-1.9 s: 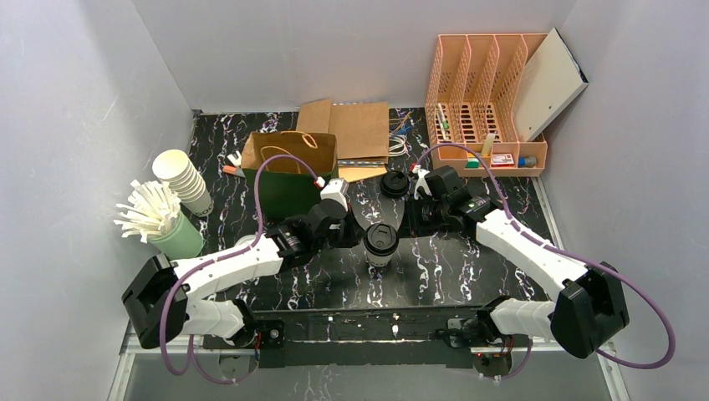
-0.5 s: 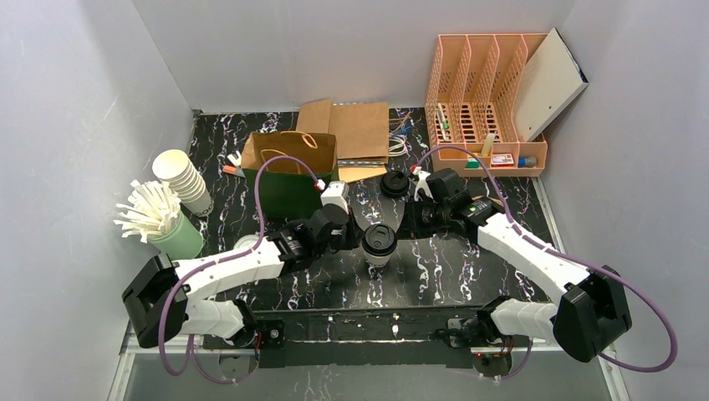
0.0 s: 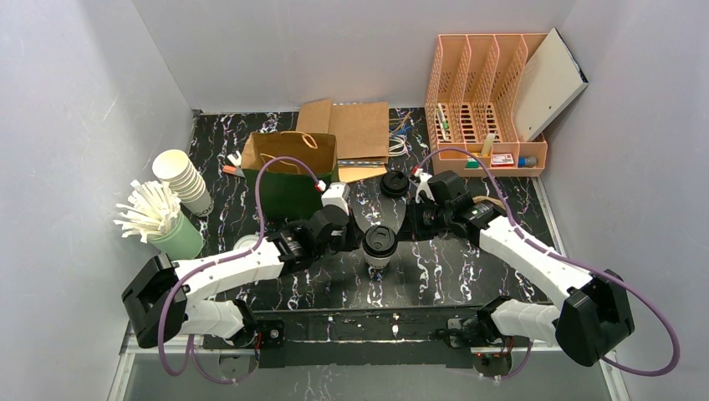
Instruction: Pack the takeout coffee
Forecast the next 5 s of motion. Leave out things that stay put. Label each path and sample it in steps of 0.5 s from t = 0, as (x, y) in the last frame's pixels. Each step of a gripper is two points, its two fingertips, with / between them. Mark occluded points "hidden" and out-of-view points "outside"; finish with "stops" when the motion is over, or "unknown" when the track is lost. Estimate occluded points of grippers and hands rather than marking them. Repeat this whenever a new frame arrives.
left gripper: (359, 246)/(363, 235) (359, 248)/(364, 236) (361, 246)/(366, 233) (365, 243)/(369, 230) (366, 244)/(370, 230) (369, 244)/(374, 230) (373, 244)/(379, 229) stops
right gripper: (397, 239)/(401, 229) (397, 240)/(401, 230) (398, 241)/(402, 231) (401, 243)/(404, 233) (401, 240)/(404, 230) (403, 252)/(401, 241) (406, 265)/(397, 252) (404, 269)/(394, 256) (400, 266)/(391, 254) (396, 264)/(390, 253) (394, 262)/(389, 253)

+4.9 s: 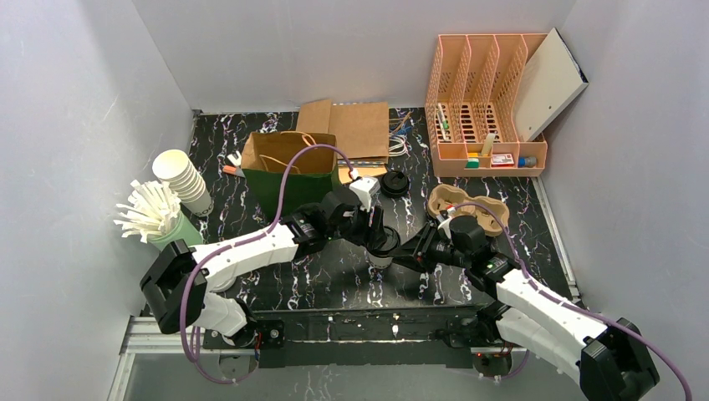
right gripper: (394, 263)/(389, 253) (392, 261)/(388, 252) (390, 259)/(387, 251) (389, 259)/(386, 251) (389, 259)/(386, 250) (388, 259)/(384, 250) (386, 258)/(382, 249) (390, 258)/(385, 247) (400, 254)/(392, 243) (404, 242)/(396, 233) (403, 233)/(399, 225)

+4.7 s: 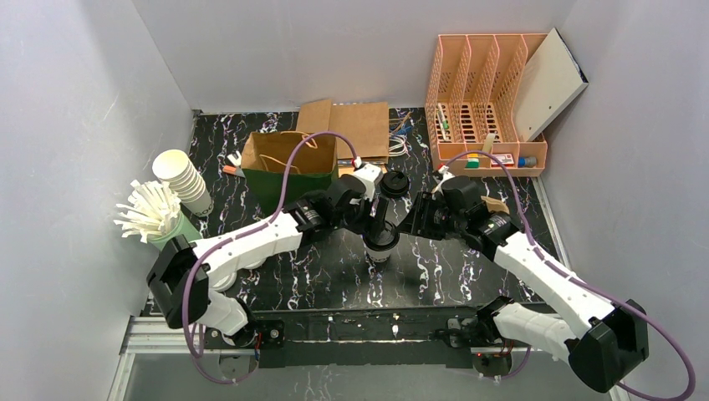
left gripper: (373, 236)/(384, 225) (362, 240)/(371, 230) (354, 244)/(360, 234) (357, 243)/(362, 234) (358, 242)/(364, 232) (359, 241)/(364, 231) (359, 240)/(364, 230) (359, 241)/(364, 231) (359, 241)/(364, 231) (358, 241)/(364, 231) (356, 247)/(363, 238)

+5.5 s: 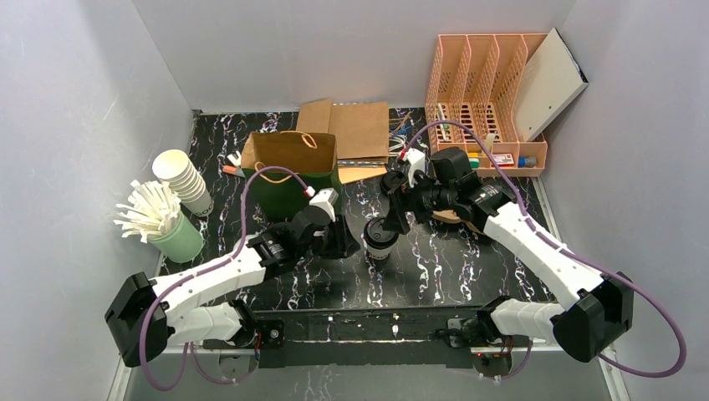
left gripper: (351, 255)/(360, 247) (350, 248)/(361, 239) (353, 247)/(364, 239) (356, 247)/(366, 238) (358, 249)/(366, 238) (356, 253)/(365, 244) (354, 258)/(363, 251) (348, 256)/(359, 251) (346, 250)/(356, 243) (335, 240)/(346, 228) (321, 229)/(334, 212)
right gripper: (403, 234)/(383, 226) (396, 247)/(368, 229) (394, 249)/(365, 231) (393, 250)/(363, 231) (392, 250)/(361, 231) (390, 250)/(358, 231) (388, 250)/(356, 231) (387, 248)/(354, 230) (387, 244)/(352, 225) (389, 227)/(361, 217) (390, 209)/(373, 209)

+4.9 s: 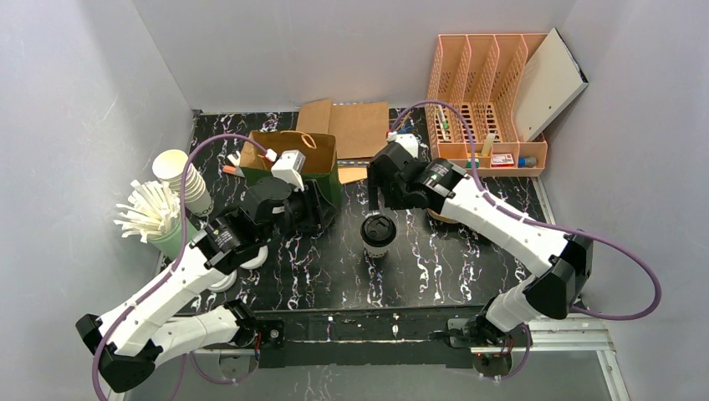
white coffee cup with black lid: (378, 235) (378, 235) (378, 236) (377, 236) (377, 236) (377, 234) (378, 227) (379, 222) hidden hidden (390, 196)
left gripper: (322, 229)/(336, 212) (309, 227)/(322, 212) (285, 227)/(296, 208) (282, 229)/(292, 208) (280, 230)/(289, 208) (277, 228)/(285, 207) (270, 220)/(278, 203) (264, 207)/(272, 194) (257, 163)/(268, 154) (247, 153)/(258, 145) (247, 154)/(257, 146)
right gripper: (390, 208)/(372, 209) (393, 210)/(374, 203) (395, 231)/(361, 221) (394, 234)/(361, 224) (393, 236)/(361, 227) (394, 234)/(362, 225) (395, 228)/(363, 220) (398, 223)/(366, 215) (408, 218)/(381, 208) (407, 217)/(382, 205) (399, 214)/(382, 194)

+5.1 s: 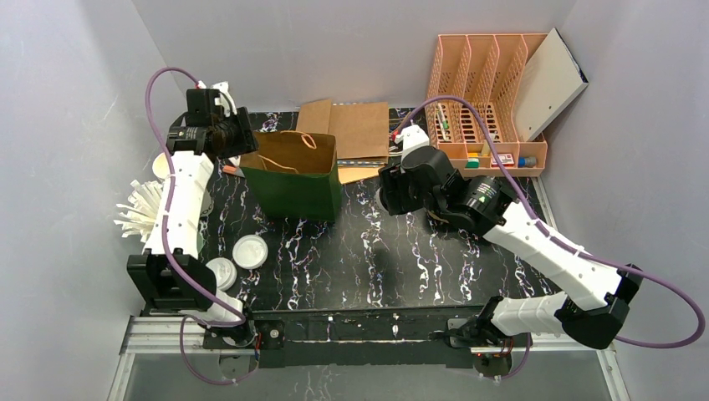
white coffee cup with black lid: (390, 196) (374, 181) (364, 171) (358, 166) hidden hidden hidden hidden hidden hidden hidden
green paper bag: (291, 175) (316, 179) (332, 192) (340, 207) (343, 203) (348, 200) (364, 198) (372, 207) (383, 220) (388, 222) (390, 221)
left gripper: (248, 154)/(258, 146) (272, 159)/(282, 153) (290, 168)/(300, 163) (304, 176)/(314, 171) (312, 172)/(322, 168) (324, 170)/(334, 165) (348, 173)/(358, 167) (354, 173)/(364, 168) (359, 183)/(368, 178) stops
right gripper: (397, 213)/(382, 189) (385, 200)/(377, 167) (377, 191)/(373, 154) (372, 189)/(367, 153) (362, 211)/(351, 184) (356, 229)/(341, 209) (372, 227)/(355, 210) (374, 236)/(358, 217) (383, 244)/(368, 226) (390, 250)/(374, 231) (385, 253)/(369, 233)

